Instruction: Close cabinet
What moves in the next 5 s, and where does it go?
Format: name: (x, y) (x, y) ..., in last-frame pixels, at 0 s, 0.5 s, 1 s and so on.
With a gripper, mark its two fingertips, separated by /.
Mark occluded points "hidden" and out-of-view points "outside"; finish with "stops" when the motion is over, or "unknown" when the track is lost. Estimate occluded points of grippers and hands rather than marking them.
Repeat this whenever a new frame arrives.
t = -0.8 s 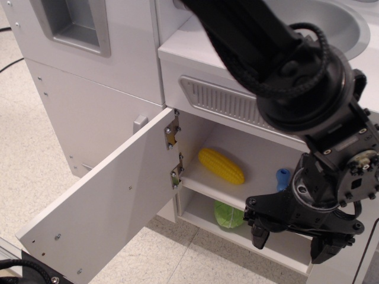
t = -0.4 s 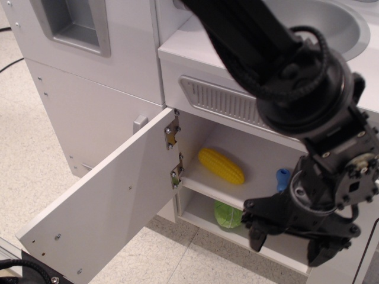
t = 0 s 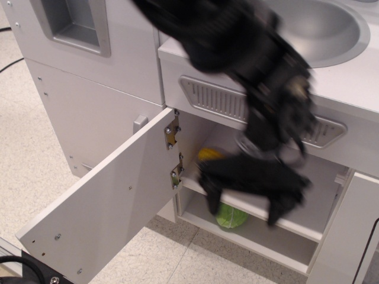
white cabinet door: (109, 202) (109, 202) (109, 202) (115, 205) (147, 220) (204, 217) (220, 213) (221, 212) (221, 212) (230, 203) (244, 190)
black robot gripper: (213, 214)/(272, 225) (156, 179)/(207, 190) (107, 147)/(149, 160) (106, 154)/(144, 172) (131, 184)/(175, 202) (190, 195)/(240, 205) (204, 204)/(255, 218) (162, 211)/(209, 230) (154, 229)/(198, 248) (178, 232)/(221, 247) (212, 223)/(257, 232)

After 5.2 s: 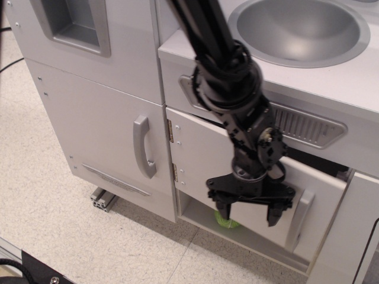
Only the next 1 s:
black robot gripper: (226, 220)/(271, 226) (232, 216)/(277, 221) (216, 220)/(261, 227)

